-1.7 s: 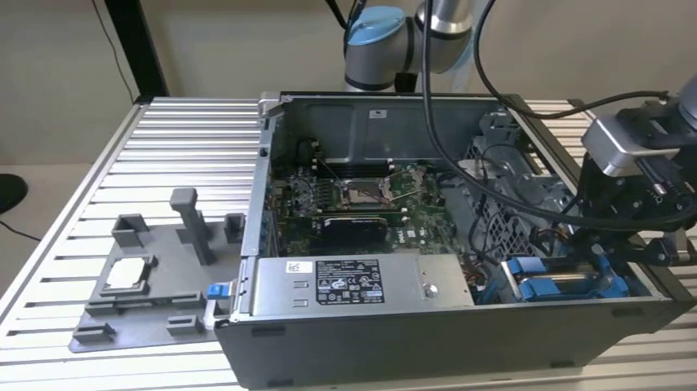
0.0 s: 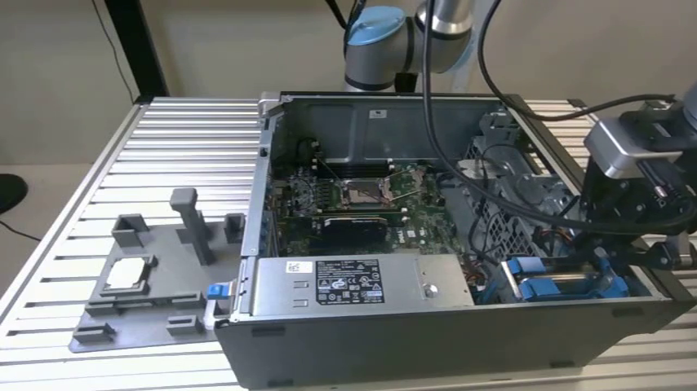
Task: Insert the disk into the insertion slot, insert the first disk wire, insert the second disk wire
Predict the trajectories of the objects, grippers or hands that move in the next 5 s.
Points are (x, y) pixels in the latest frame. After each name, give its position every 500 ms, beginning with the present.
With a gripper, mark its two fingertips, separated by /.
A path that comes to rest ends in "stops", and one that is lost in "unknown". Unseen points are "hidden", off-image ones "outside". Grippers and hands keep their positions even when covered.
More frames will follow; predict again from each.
gripper: (580, 250)/(580, 250) (580, 251)/(580, 251) (579, 252)/(579, 252) (578, 253)/(578, 253) (577, 254)/(577, 254) (576, 255)/(576, 255) (574, 258)/(574, 258) (573, 258)/(573, 258) (562, 221)/(600, 289) (564, 218)/(602, 286) (569, 209)/(608, 278)

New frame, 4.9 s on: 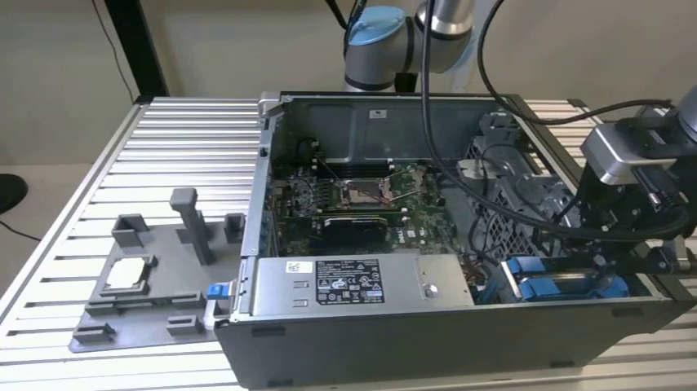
gripper: (568, 211)/(607, 280) (572, 203)/(612, 273) (576, 197)/(616, 267) (584, 196)/(625, 265) (590, 193)/(632, 261) (584, 190)/(624, 258) (589, 188)/(629, 255) (589, 189)/(629, 254) (587, 190)/(625, 256) (585, 193)/(622, 258) (584, 195)/(621, 260)

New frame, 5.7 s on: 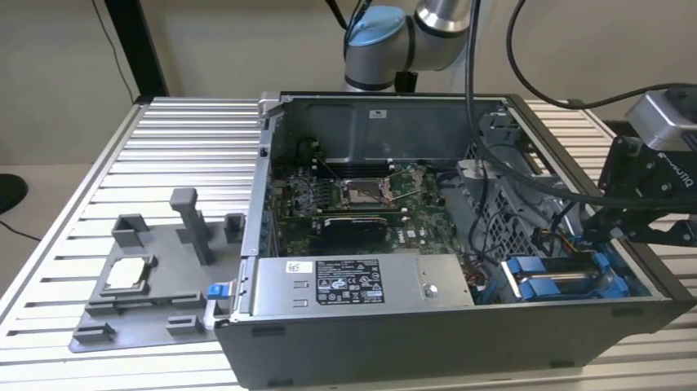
gripper: (592, 231)/(592, 231) (592, 231)/(592, 231) (592, 229)/(592, 229) (592, 223)/(592, 223) (582, 223)/(582, 223) (572, 226)/(572, 226) (568, 227)/(568, 227) stops

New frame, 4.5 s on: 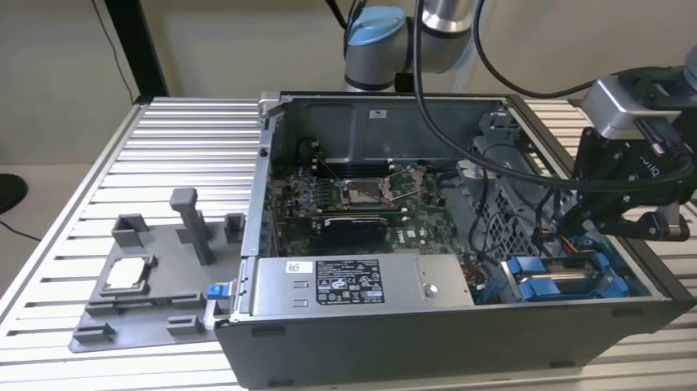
gripper: (568, 227)/(568, 227) (569, 231)/(569, 231) (572, 235)/(572, 235) (574, 240)/(574, 240) (574, 240)/(574, 240) (573, 241)/(573, 241) (572, 243)/(572, 243) (571, 245)/(571, 245) stops

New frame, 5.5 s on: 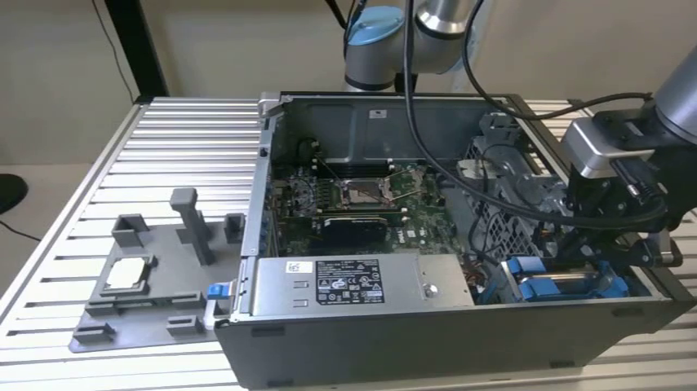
gripper: (568, 250)/(568, 250) (568, 251)/(568, 251) (567, 252)/(567, 252) (565, 253)/(565, 253) (563, 256)/(563, 256) (563, 257)/(563, 257) (561, 249)/(571, 265) (553, 214)/(593, 281) (563, 200)/(606, 269) (573, 185)/(620, 255) (578, 178)/(628, 248)

